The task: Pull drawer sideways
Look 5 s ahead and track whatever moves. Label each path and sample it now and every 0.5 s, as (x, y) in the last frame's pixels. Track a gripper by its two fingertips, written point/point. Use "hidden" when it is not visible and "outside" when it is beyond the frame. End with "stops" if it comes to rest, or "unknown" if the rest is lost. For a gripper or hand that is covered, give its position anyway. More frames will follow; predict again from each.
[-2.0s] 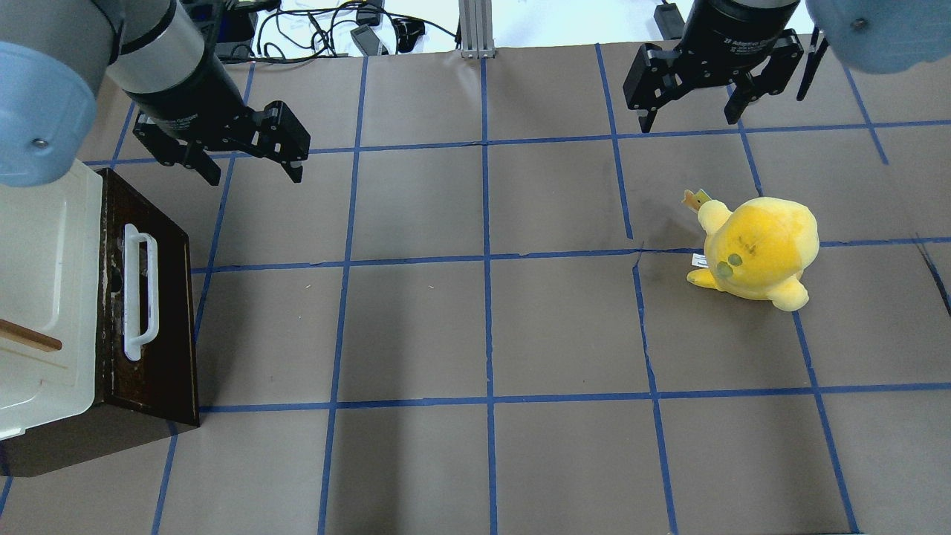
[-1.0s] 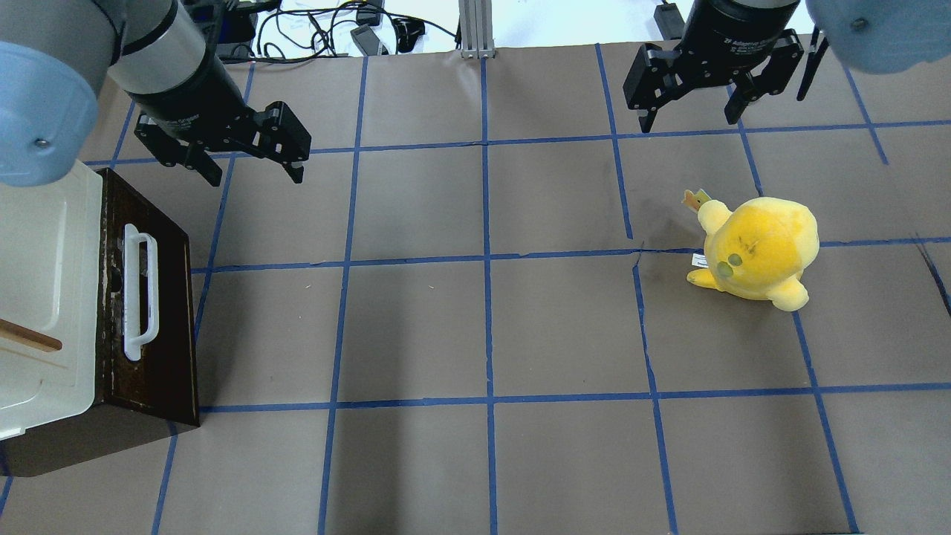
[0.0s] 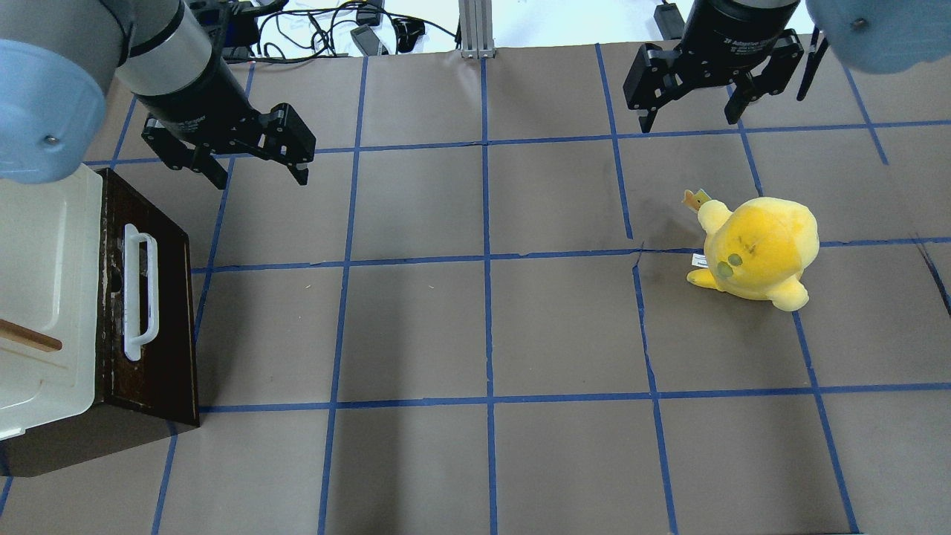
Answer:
robot's left gripper: (230, 183)/(303, 179) (230, 187)/(304, 180) (228, 203)/(301, 195) (212, 230)/(284, 219) (190, 260)/(260, 250) (184, 271)/(251, 260) (167, 275)/(231, 263) (150, 273)/(212, 264) (142, 267)/(202, 261) (147, 264)/(210, 264) (145, 262)/(209, 266)

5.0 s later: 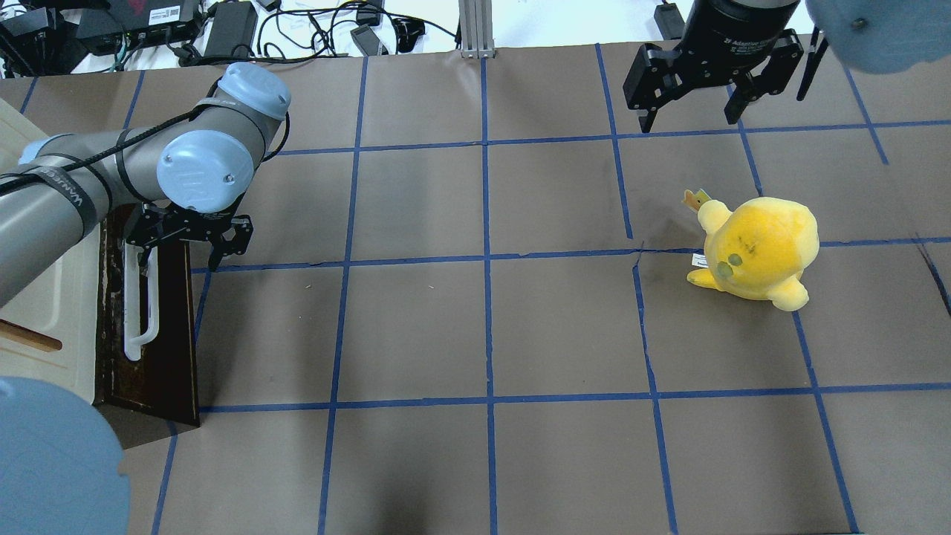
robot's left gripper: (145, 262)/(209, 267) (148, 266)/(210, 271) (146, 269)/(207, 275) (149, 277)/(201, 281) (146, 280)/(198, 284) (145, 283)/(193, 287) (145, 285)/(189, 289) (144, 289)/(175, 292) (143, 287)/(169, 289) (147, 288)/(160, 289) (147, 287)/(159, 288)

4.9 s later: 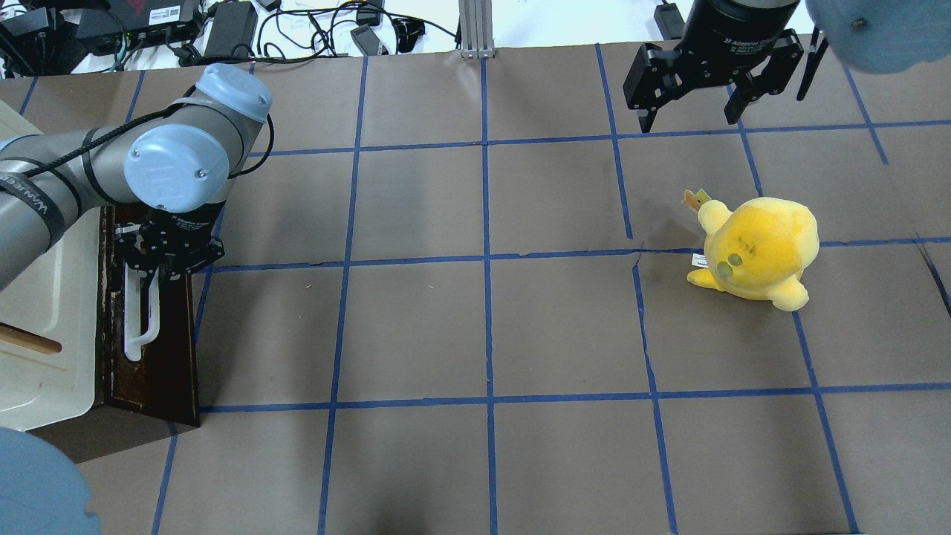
wooden drawer with white handle: (74, 311) (77, 311) (82, 310) (86, 309) (85, 309) (89, 309) (97, 308) (104, 305) (110, 304) (117, 303) (124, 301)
robot's left gripper: (146, 288)/(158, 288) (151, 288)/(162, 289) (155, 288)/(167, 289) (162, 287)/(173, 288) (158, 285)/(170, 286) (163, 285)/(175, 286) (173, 284)/(184, 285) (178, 279)/(189, 280) (187, 279)/(198, 279) (194, 277)/(205, 277) (202, 275)/(213, 276)

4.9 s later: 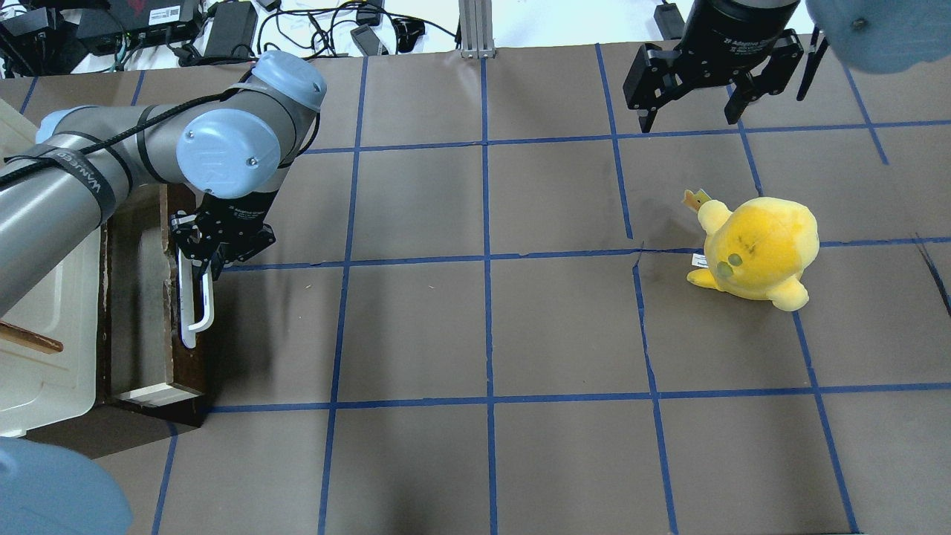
wooden drawer with white handle: (122, 302) (131, 299) (139, 297) (146, 294) (158, 293) (169, 291) stops
robot's left gripper: (200, 276)/(211, 276) (209, 271)/(219, 271) (212, 270)/(223, 270) (224, 267)/(235, 267) (237, 264)/(247, 264) (252, 264)/(262, 263) (247, 260)/(268, 259) (238, 242)/(300, 238) (267, 193)/(337, 186) (254, 158)/(330, 152) (198, 164)/(278, 163)

